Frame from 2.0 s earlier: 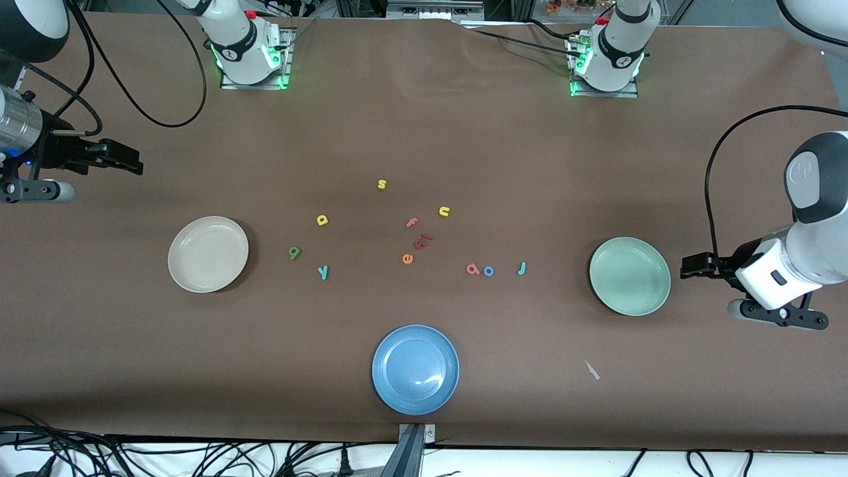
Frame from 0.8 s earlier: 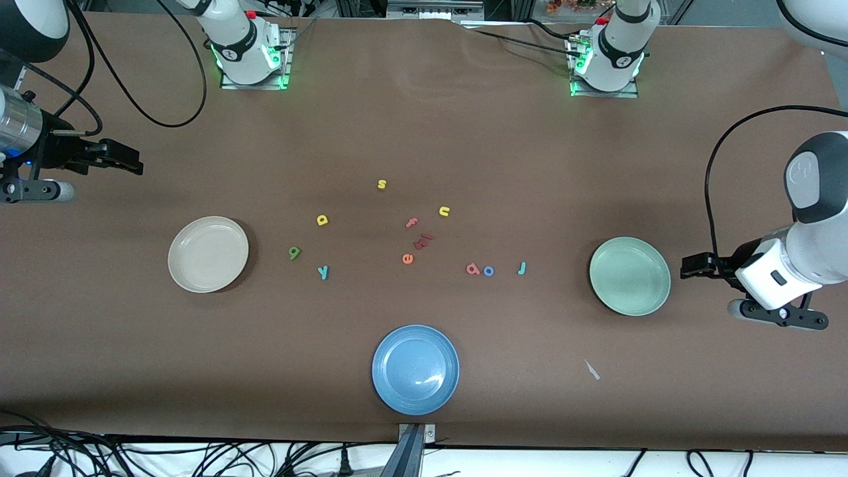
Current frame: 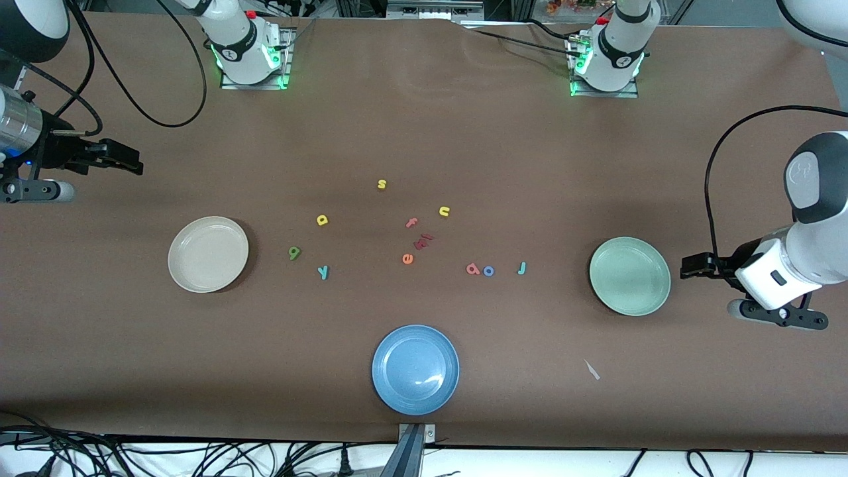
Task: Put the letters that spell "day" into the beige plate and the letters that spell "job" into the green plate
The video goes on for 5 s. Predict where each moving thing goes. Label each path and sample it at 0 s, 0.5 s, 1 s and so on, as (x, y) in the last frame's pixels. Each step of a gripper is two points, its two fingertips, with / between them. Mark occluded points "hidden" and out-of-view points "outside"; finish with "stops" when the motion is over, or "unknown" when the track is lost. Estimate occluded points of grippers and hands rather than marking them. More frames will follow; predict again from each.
robot's left gripper: (684, 272)/(731, 279) (683, 272)/(730, 279) (616, 266)/(660, 273) (532, 255)/(571, 258) (517, 266)/(552, 267) (511, 263)/(535, 263) (512, 262)/(532, 262) (515, 263)/(529, 263) (522, 265)/(525, 265) (564, 254)/(567, 254) (656, 248)/(660, 248)
robot's right gripper: (90, 170)/(140, 170) (90, 170)/(140, 170) (96, 171)/(146, 170) (136, 181)/(184, 176) (190, 197)/(236, 197) (238, 206)/(278, 208) (271, 208)/(306, 211) (292, 210)/(326, 212) (303, 213)/(335, 215) (311, 217)/(339, 218) (313, 219)/(339, 219)

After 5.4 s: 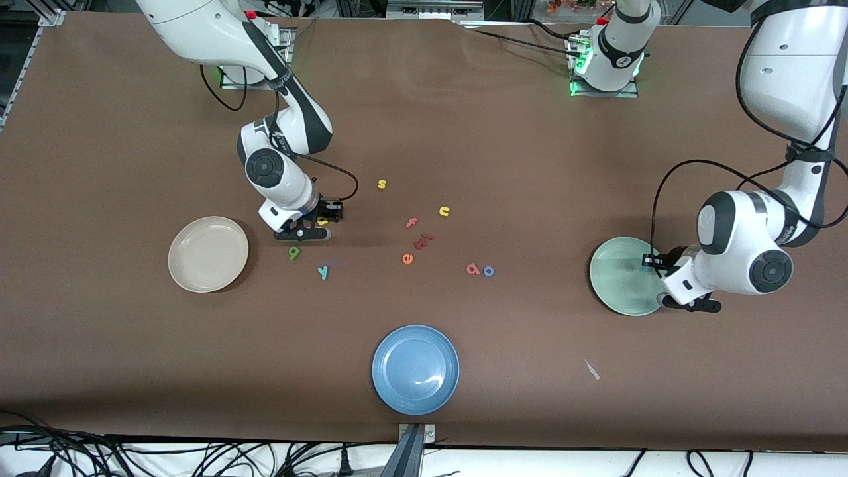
yellow letter d: (322, 220) (323, 222) hidden hidden hidden (231, 260) hidden hidden hidden (231, 260) (231, 260)
robot's left gripper: (651, 257)/(655, 257) (642, 267)/(667, 270) (572, 266)/(607, 260) (499, 269)/(531, 256) (483, 272)/(502, 262) (483, 272)/(499, 263) stops
robot's right gripper: (314, 220)/(336, 219) (317, 221)/(331, 221) (319, 221)/(329, 221) (273, 224)/(285, 223) (223, 233)/(235, 233) (212, 250)/(226, 252) (225, 248)/(258, 258) (266, 244)/(294, 262) (279, 246)/(304, 266) (283, 241)/(306, 260) (291, 246)/(304, 256)

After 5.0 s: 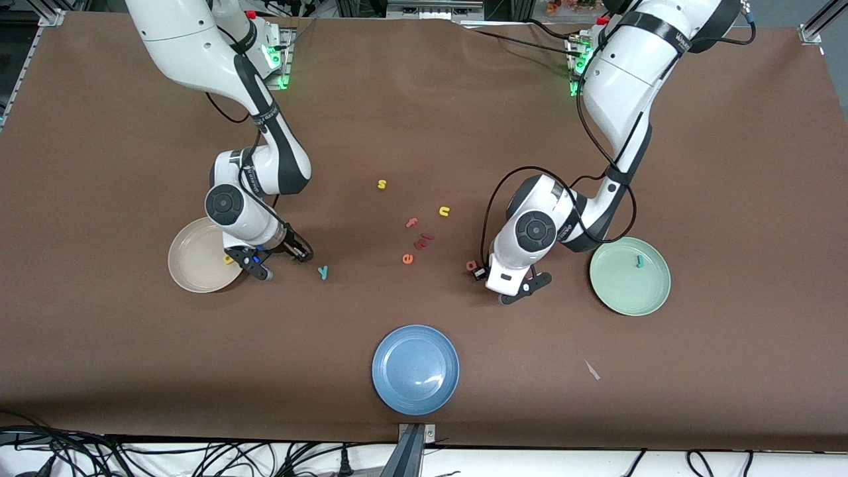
robot's left gripper: (486, 271)/(495, 266) (491, 273)/(499, 268) (563, 264)/(573, 261) (619, 256)/(628, 255) (608, 261)/(630, 258) (558, 262)/(593, 253) (476, 270)/(507, 256) (461, 270)/(490, 258) (460, 267)/(478, 259) (468, 268)/(479, 264) (470, 271)/(479, 268)
robot's right gripper: (291, 245)/(305, 256) (294, 248)/(301, 254) (286, 247)/(294, 252) (228, 249)/(238, 251) (212, 246)/(236, 247) (218, 248)/(255, 247) (266, 253)/(301, 254) (287, 261)/(322, 265) (301, 265)/(333, 268) (308, 267)/(337, 269) (313, 268)/(334, 269)

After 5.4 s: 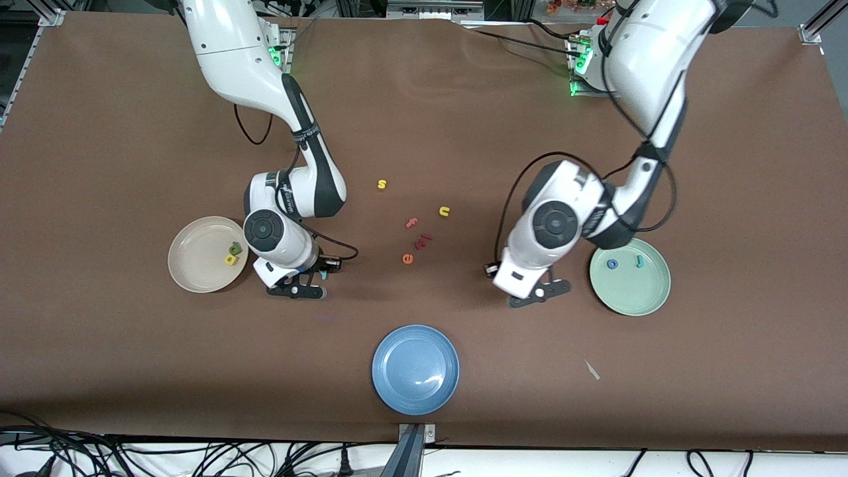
teal letter y: (323, 273) (319, 274) (303, 277) hidden hidden (221, 268) stops
robot's left gripper: (503, 271)/(513, 268) (587, 267)/(598, 266) (605, 263)/(615, 263) (596, 262)/(614, 262) (609, 277)/(648, 277) (646, 270)/(694, 269) (672, 273)/(724, 271) (674, 262)/(726, 266) stops
robot's right gripper: (316, 268)/(331, 270) (319, 270)/(328, 271) (286, 272)/(295, 273) (230, 256)/(240, 257) (196, 254)/(213, 256) (198, 251)/(235, 254) (201, 247)/(240, 248) (220, 240)/(262, 239) (200, 216)/(246, 212) (127, 179)/(176, 175) (97, 169)/(147, 168)

